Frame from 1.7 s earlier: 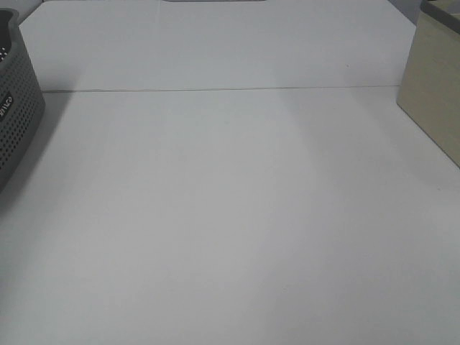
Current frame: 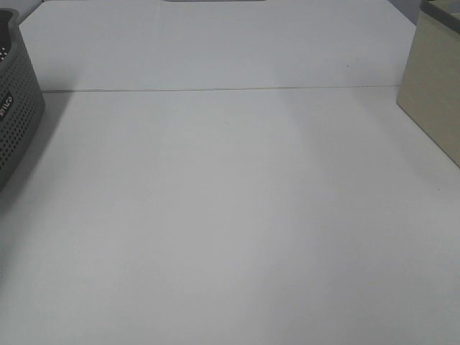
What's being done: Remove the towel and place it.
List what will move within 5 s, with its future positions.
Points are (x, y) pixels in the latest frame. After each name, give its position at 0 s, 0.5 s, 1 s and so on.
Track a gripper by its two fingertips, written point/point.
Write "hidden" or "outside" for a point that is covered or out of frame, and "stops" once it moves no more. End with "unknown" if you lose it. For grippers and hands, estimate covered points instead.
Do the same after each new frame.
blue towel: hidden hidden hidden hidden (33, 56) (50, 63) (63, 67) (77, 70) (83, 71) (86, 74) (87, 76)
right gripper: outside outside outside outside outside (327, 181)/(366, 119) (249, 152)/(280, 101) (171, 123)/(195, 83) (110, 128)/(136, 90) (116, 118)/(121, 109) (121, 118)/(125, 113)

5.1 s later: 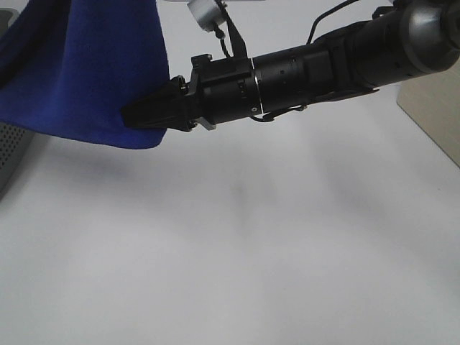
blue towel: (88, 76) (96, 67) (173, 63) (273, 85) (226, 79) (212, 74) (219, 71) (212, 55) (213, 48) (219, 49) (225, 51)
right gripper: (122, 118)/(125, 113) (150, 106)/(151, 100) outside outside outside outside outside outside outside outside outside

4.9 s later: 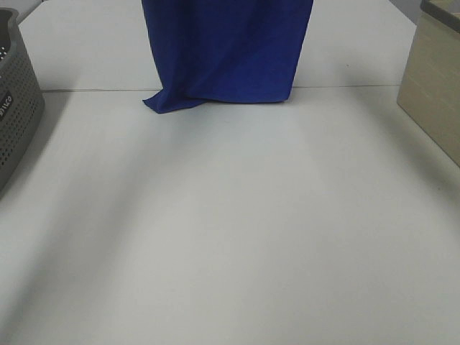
blue towel: (224, 50) (227, 52) (229, 59) (218, 68) (196, 74) (188, 80) (195, 120) (208, 175) (221, 231) (224, 245) (224, 244)
right gripper: outside outside outside outside (329, 12)/(324, 9) (338, 32)/(332, 26) outside outside outside outside outside

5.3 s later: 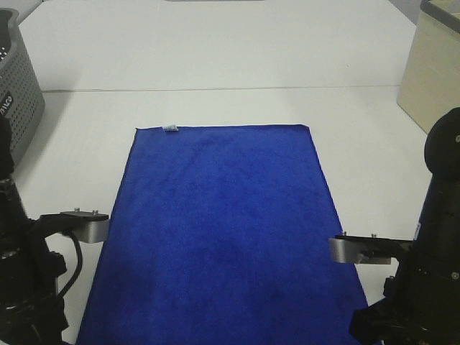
left gripper: outside outside outside outside outside outside outside (99, 264)/(130, 286) (83, 158)/(118, 167) (67, 130)/(100, 131) (91, 135)/(122, 134)
right gripper: outside outside outside outside outside outside outside (328, 278)/(368, 272) (318, 162)/(362, 153) (317, 88)/(356, 91) (301, 121)/(335, 125)

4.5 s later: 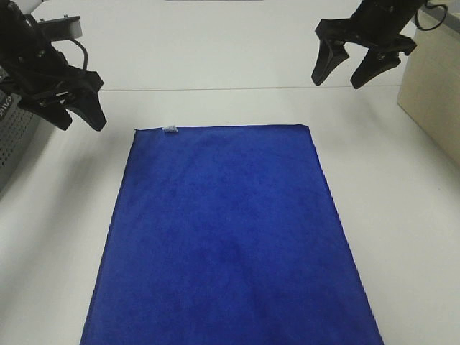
blue towel: (225, 243) (225, 243) (225, 243) (225, 243) (225, 243) (227, 244) (230, 247) (230, 244) (232, 238) (233, 231) (231, 222)
left gripper: (65, 129)/(99, 129) (92, 135)/(124, 135) (102, 139)/(133, 136) (111, 142)/(140, 137) (119, 145)/(148, 139) (139, 145)/(168, 140) (160, 144)/(189, 140) (161, 139)/(184, 136) (160, 122)/(174, 121) (159, 105)/(165, 107) (165, 84)/(171, 84)
right gripper: (317, 84)/(356, 88) (300, 124)/(334, 127) (296, 128)/(328, 132) (293, 130)/(324, 135) (290, 132)/(321, 137) (276, 135)/(308, 138) (263, 141)/(293, 138) (270, 135)/(291, 132) (274, 116)/(287, 114) (278, 98)/(283, 95) (276, 82)/(281, 80)

